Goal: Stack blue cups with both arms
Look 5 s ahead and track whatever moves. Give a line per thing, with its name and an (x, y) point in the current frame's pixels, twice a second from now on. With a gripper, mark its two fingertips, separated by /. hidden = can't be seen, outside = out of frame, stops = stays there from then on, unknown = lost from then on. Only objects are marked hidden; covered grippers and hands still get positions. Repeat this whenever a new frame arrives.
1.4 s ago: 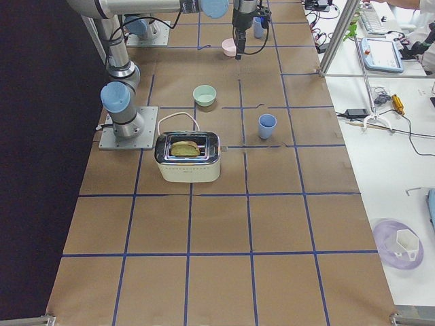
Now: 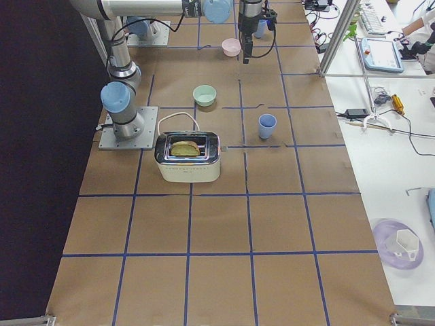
blue cup: (267, 126) (267, 126) (267, 126) (267, 126) (267, 126) (266, 126) (267, 122) (267, 103) (263, 83) (260, 79) (261, 72)
blue cup: (259, 27) (259, 27) (259, 27) (259, 27) (259, 27) (259, 27) (261, 26) (264, 33) (266, 48) (269, 60) (270, 66)
right gripper: (245, 64)/(246, 59) (265, 94)/(264, 88) (277, 118)/(276, 111) (273, 126)/(273, 118) (269, 133)/(269, 124) (267, 134)/(268, 128) (270, 126)/(270, 124) (270, 107)/(270, 104) (264, 86)/(265, 83) (261, 82)/(262, 80) (262, 75)/(263, 73)
left gripper: outside outside outside outside (261, 29)/(262, 24) (261, 29)/(261, 24) (262, 27)/(262, 24) (265, 34)/(265, 31) (267, 48)/(268, 45) (270, 59)/(270, 55) (271, 65)/(272, 62)

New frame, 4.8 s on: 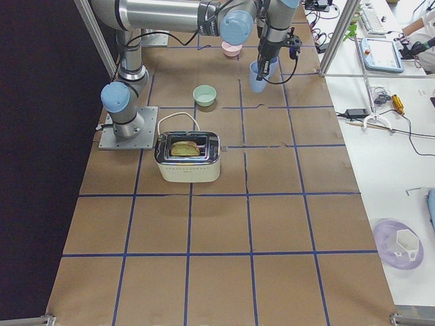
blue cup: (258, 77) (266, 65) (275, 54) (274, 45) (271, 44) (270, 48) (269, 51) (270, 54) (270, 56) stops
right gripper: (259, 80)/(260, 77) (267, 68)/(268, 65) (275, 55)/(276, 53) (274, 46)/(275, 44) (270, 45)/(271, 43) (268, 49)/(270, 47) (268, 52)/(270, 50) (270, 55)/(272, 52) (273, 57)/(275, 53) (275, 59)/(277, 55) (265, 62)/(267, 57)

